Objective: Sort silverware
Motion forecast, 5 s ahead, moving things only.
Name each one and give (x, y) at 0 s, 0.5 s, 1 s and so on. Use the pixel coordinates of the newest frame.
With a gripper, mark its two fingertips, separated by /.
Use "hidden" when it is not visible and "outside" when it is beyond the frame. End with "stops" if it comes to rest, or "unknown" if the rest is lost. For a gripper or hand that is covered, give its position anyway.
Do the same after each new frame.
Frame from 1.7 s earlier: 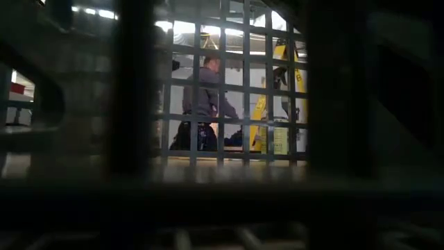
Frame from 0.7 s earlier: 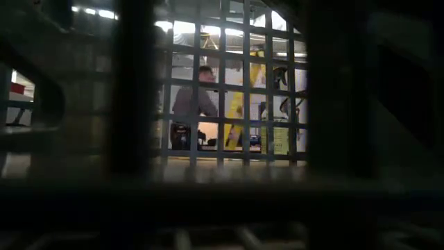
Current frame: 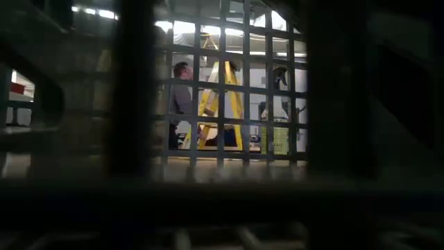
gray plastic cutlery basket: (222, 118) (222, 118) (222, 118) (222, 118) (222, 118) (228, 118) (268, 120) (307, 120) (318, 120) stops
spray bottle with green label: (276, 117) (276, 117) (276, 114) (278, 103) (279, 91) (276, 71) hidden (273, 14) (274, 36) (274, 61) hidden
left gripper: outside outside outside outside outside outside (163, 45)/(153, 69) (178, 33)/(166, 65) (185, 21)/(171, 62) (180, 17)/(167, 61) (177, 14)/(164, 59)

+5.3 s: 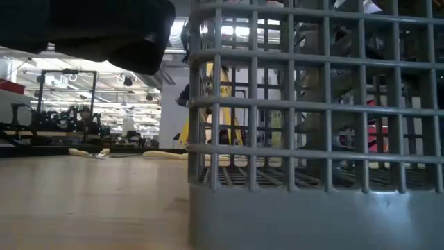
left gripper: (174, 10)/(160, 57) (174, 9)/(160, 56) (171, 8)/(158, 56) (169, 8)/(156, 56) (171, 3)/(159, 49) (171, 3)/(160, 47) (171, 2)/(160, 47) (171, 1)/(160, 46) (166, 6)/(155, 49) (161, 10)/(150, 53) (154, 19)/(143, 60)
right gripper: outside outside outside outside outside outside outside (406, 149)/(419, 142) (406, 156)/(420, 149) (405, 163)/(422, 155) (405, 168)/(423, 160)

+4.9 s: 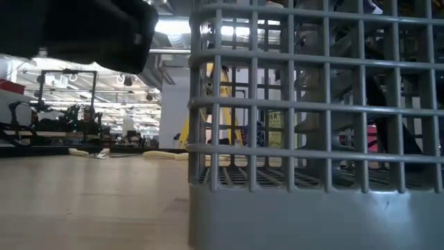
spray bottle with green label: (277, 117) (288, 117) (300, 117) (300, 117) (300, 117) (300, 117) (300, 117) hidden hidden hidden hidden
left gripper: (157, 14)/(146, 56) (141, 42)/(130, 78) (142, 39)/(133, 75) (143, 33)/(135, 69) (144, 28)/(137, 64) (140, 20)/(135, 59) (135, 14)/(132, 54) (134, 9)/(130, 51) (133, 5)/(130, 46) (132, 1)/(129, 41) (130, 1)/(128, 35)

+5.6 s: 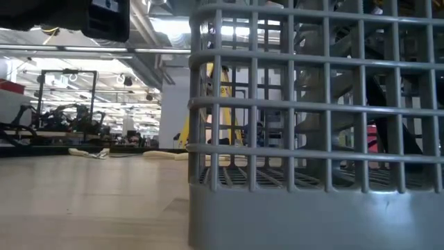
left gripper: (129, 0)/(128, 29) (142, 0)/(139, 28) (161, 6)/(147, 47) (172, 46)/(157, 72) (178, 74)/(166, 86) (174, 78)/(170, 84) (173, 75)/(169, 84) (173, 70)/(169, 84) (173, 66)/(170, 83) (173, 64)/(170, 82) (173, 62)/(170, 81)

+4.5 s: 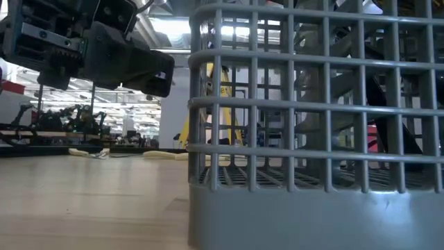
left gripper: (173, 64)/(170, 82) (173, 62)/(170, 81) (174, 63)/(171, 81) (175, 63)/(173, 81) (175, 54)/(174, 75) (175, 46)/(175, 70) (175, 39)/(176, 66) (177, 41)/(176, 68) (178, 47)/(176, 71) (177, 51)/(175, 73) (176, 57)/(174, 76)

